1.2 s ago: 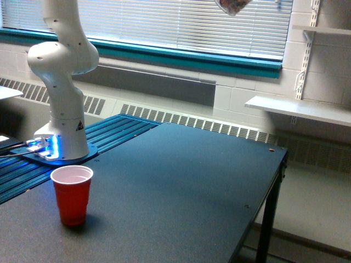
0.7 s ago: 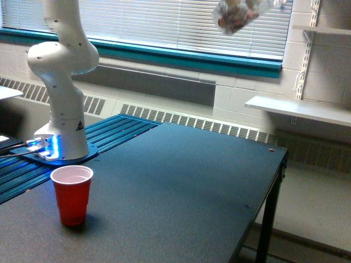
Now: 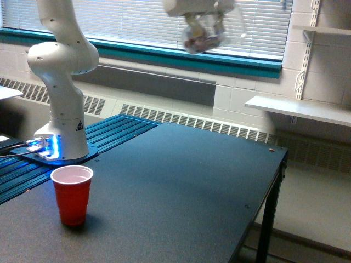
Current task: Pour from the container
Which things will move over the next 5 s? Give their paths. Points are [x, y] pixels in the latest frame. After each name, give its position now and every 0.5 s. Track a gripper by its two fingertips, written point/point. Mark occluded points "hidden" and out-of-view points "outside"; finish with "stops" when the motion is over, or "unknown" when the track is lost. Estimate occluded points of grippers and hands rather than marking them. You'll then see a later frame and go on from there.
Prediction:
clear plastic cup: [214, 30] [167, 37] [118, 42] [108, 44] [96, 55] [84, 72] [77, 83] [76, 86] [75, 84] [74, 94] [74, 104]
wrapped striped candy: [210, 42] [162, 49] [114, 52] [108, 55] [99, 67] [87, 85] [83, 99] [82, 101] [83, 98] [80, 108] [80, 118]
wrapped striped candy: [203, 45] [155, 50] [109, 50] [99, 53] [87, 64] [77, 80] [72, 92] [72, 95] [73, 93] [71, 102] [71, 111]
wrapped striped candy: [197, 47] [149, 50] [103, 49] [92, 51] [81, 62] [70, 77] [65, 89] [66, 92] [67, 91] [66, 100] [67, 109]
wrapped striped candy: [200, 41] [154, 40] [107, 41] [97, 42] [86, 52] [73, 69] [68, 83] [68, 86] [68, 84] [66, 94] [68, 103]
wrapped striped candy: [194, 42] [149, 41] [101, 42] [90, 44] [81, 54] [68, 68] [61, 80] [60, 84] [60, 82] [60, 92] [62, 102]
wrapped striped candy: [192, 45] [146, 47] [99, 47] [88, 48] [77, 60] [66, 75] [60, 86] [60, 89] [61, 88] [60, 97] [61, 106]
wrapped striped candy: [189, 44] [144, 47] [97, 47] [86, 48] [74, 60] [63, 73] [57, 82] [56, 84] [57, 83] [55, 93] [56, 102]
gripper: [207, 35]/[209, 35] [161, 43]/[163, 43] [114, 49]/[116, 48] [102, 49]/[105, 48] [91, 60]/[94, 59] [78, 76]/[80, 74] [70, 85]/[73, 84] [68, 91]/[70, 89] [69, 87]/[72, 85] [64, 92]/[66, 90] [66, 103]/[68, 101]

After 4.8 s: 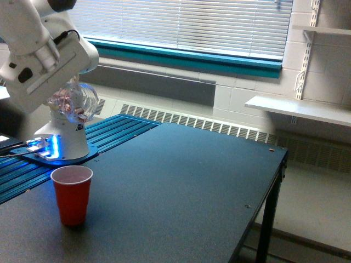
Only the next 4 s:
clear plastic cup: [72, 101] [76, 108] [82, 110] [94, 103] [98, 100] [101, 103] [108, 114] [112, 120] [115, 123]
red plastic cup: [72, 195] [81, 194] [86, 220] [90, 231] stops
wrapped striped candy: [79, 115] [81, 123] [114, 195] [124, 206] [126, 210] [127, 213] stops
wrapped striped candy: [70, 109] [74, 115] [89, 120] [116, 158] [132, 194] [141, 204] stops
wrapped striped candy: [65, 107] [71, 113] [84, 120] [108, 131] [138, 167] [158, 188] stops
wrapped striped candy: [65, 101] [73, 108] [81, 115] [105, 127] [123, 169] [134, 196] [137, 196] stops
wrapped striped candy: [60, 99] [66, 106] [78, 116] [95, 114] [110, 151] [121, 184] stops
wrapped striped candy: [59, 104] [64, 110] [73, 114] [91, 112] [103, 156] [104, 198] [93, 203] stops
wrapped striped candy: [54, 100] [59, 105] [67, 110] [82, 108] [92, 110] [101, 116] [109, 127] [114, 134] [122, 141]
gripper: [65, 101]/[68, 99] [67, 106]/[70, 104] [72, 109]/[74, 107] [85, 104]/[87, 102] [89, 102]/[91, 100] [92, 105]/[94, 103] [99, 114]/[101, 112] [103, 119]/[105, 117] [108, 122]/[110, 120]

